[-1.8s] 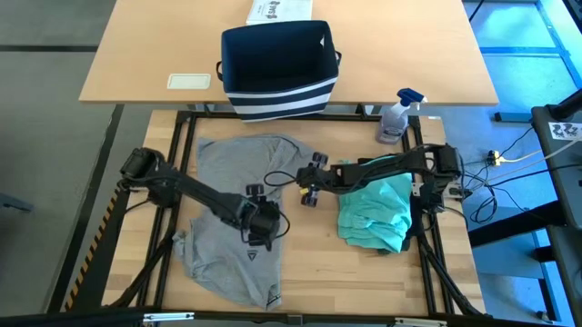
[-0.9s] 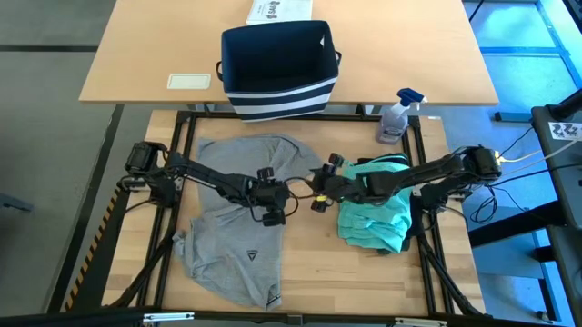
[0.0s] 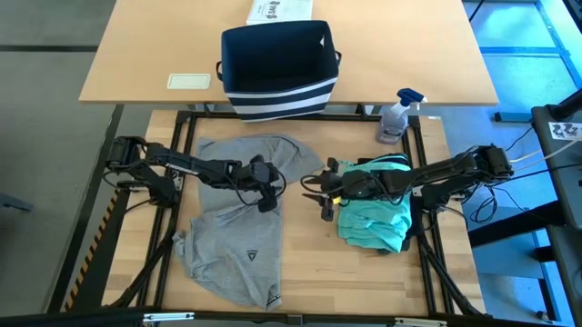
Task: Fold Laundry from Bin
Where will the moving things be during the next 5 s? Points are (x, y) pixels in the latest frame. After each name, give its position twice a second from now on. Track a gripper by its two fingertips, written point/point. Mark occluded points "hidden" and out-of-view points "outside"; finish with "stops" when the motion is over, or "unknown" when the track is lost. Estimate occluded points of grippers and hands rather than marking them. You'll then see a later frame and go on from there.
robot's left gripper: (280, 180)/(282, 189) (278, 176)/(281, 185) (282, 183)/(283, 192) (286, 179)/(288, 187) (285, 178)/(286, 186) (284, 177)/(286, 186) (283, 177)/(285, 185) (286, 173)/(286, 174) (281, 166)/(281, 166) stops
robot's right gripper: (302, 193)/(304, 182) (301, 194)/(303, 182) (302, 194)/(303, 182) (302, 194)/(304, 183) (303, 195)/(304, 183) (303, 195)/(304, 183) (304, 195)/(305, 184) (304, 195)/(305, 184) (308, 179)/(312, 169) (297, 184)/(299, 174) (299, 171)/(302, 162)

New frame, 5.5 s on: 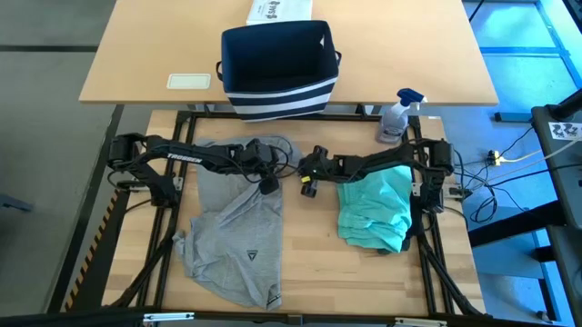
robot's left gripper: (278, 167)/(278, 167) (277, 167)/(277, 167) (270, 170)/(270, 170) (251, 158)/(251, 158) (229, 172)/(229, 172) (219, 183)/(219, 183) (211, 187)/(211, 187) (206, 182)/(209, 184) (212, 190)/(216, 195) (224, 202)/(228, 207) (237, 227)/(239, 233)
robot's right gripper: (299, 175)/(302, 166) (303, 166)/(303, 165) (292, 141)/(292, 141) (279, 122)/(279, 122) (255, 129)/(255, 129) (235, 136)/(235, 136) (234, 143)/(235, 139) (246, 152)/(246, 140) (267, 166)/(267, 160) (274, 182)/(273, 179) (282, 207)/(281, 203)

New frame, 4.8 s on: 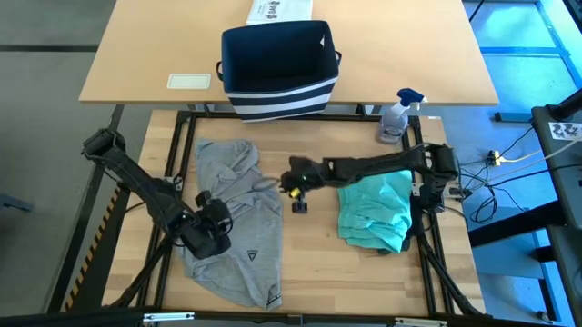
grey t-shirt: (234, 223) (234, 223) (234, 223) (234, 223) (234, 223) (239, 222) (243, 220) stops
robot's left gripper: (230, 215)/(232, 221) (250, 243)/(249, 250) (238, 250)/(238, 256) (225, 250)/(226, 255) (229, 244)/(230, 249) (230, 242)/(231, 248) (232, 244)/(233, 249) (239, 239)/(240, 245) (238, 218)/(239, 225) (238, 208)/(240, 214) (234, 204)/(236, 210)
robot's right gripper: (279, 192)/(279, 188) (277, 223)/(276, 218) (286, 232)/(285, 228) (279, 244)/(278, 240) (269, 249)/(268, 245) (283, 244)/(283, 240) (289, 229)/(289, 225) (287, 227)/(287, 223) (286, 228)/(286, 224) (284, 229)/(283, 225) (280, 232)/(280, 228)

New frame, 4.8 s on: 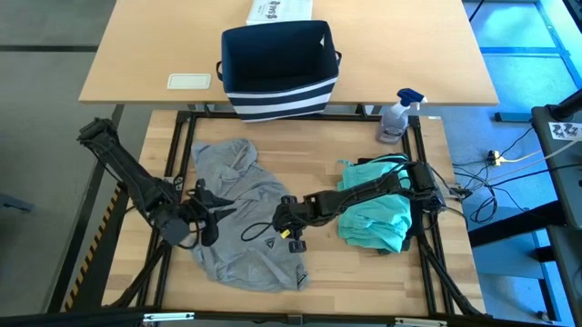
robot's left gripper: (235, 205)/(237, 211) (237, 222)/(239, 227) (236, 233)/(238, 239) (235, 241)/(235, 247) (238, 232)/(239, 238) (217, 242)/(218, 247) (187, 257)/(190, 262) (192, 254)/(194, 258) (218, 243)/(219, 245) (224, 243)/(226, 250) (235, 253)/(235, 264)

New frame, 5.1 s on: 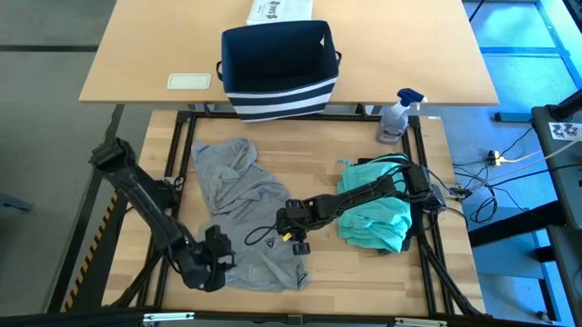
robot's left gripper: (235, 255)/(236, 266) (237, 267)/(237, 278) (228, 273)/(228, 284) (218, 270)/(219, 281) (220, 271)/(222, 282) (220, 270)/(222, 280) (219, 268)/(222, 279) (216, 273)/(217, 278) (217, 287)/(217, 287) (214, 284)/(215, 287) (211, 283)/(213, 291)

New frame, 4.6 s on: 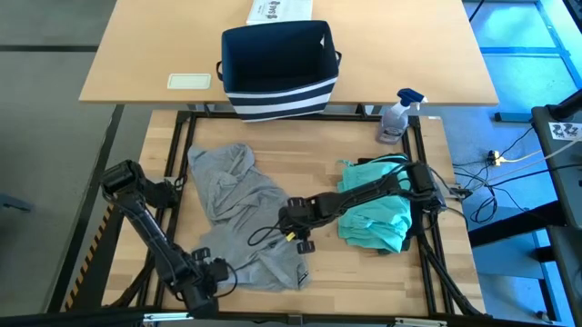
robot's left gripper: (215, 282)/(216, 287) (212, 283)/(213, 292) (215, 265)/(215, 272) (213, 244)/(214, 251) (243, 272)/(244, 278) (246, 270)/(247, 277) (243, 269)/(244, 275) (248, 267)/(248, 274) (251, 273)/(251, 279) (246, 279)/(245, 285) (251, 275)/(249, 290)
robot's right gripper: (292, 233)/(291, 230) (286, 231)/(285, 227) (286, 233)/(285, 229) (286, 233)/(285, 229) (288, 232)/(287, 229) (290, 234)/(289, 230) (291, 234)/(290, 230) (291, 234)/(290, 230) (298, 242)/(297, 238) (307, 243)/(306, 238) (307, 243)/(306, 239)

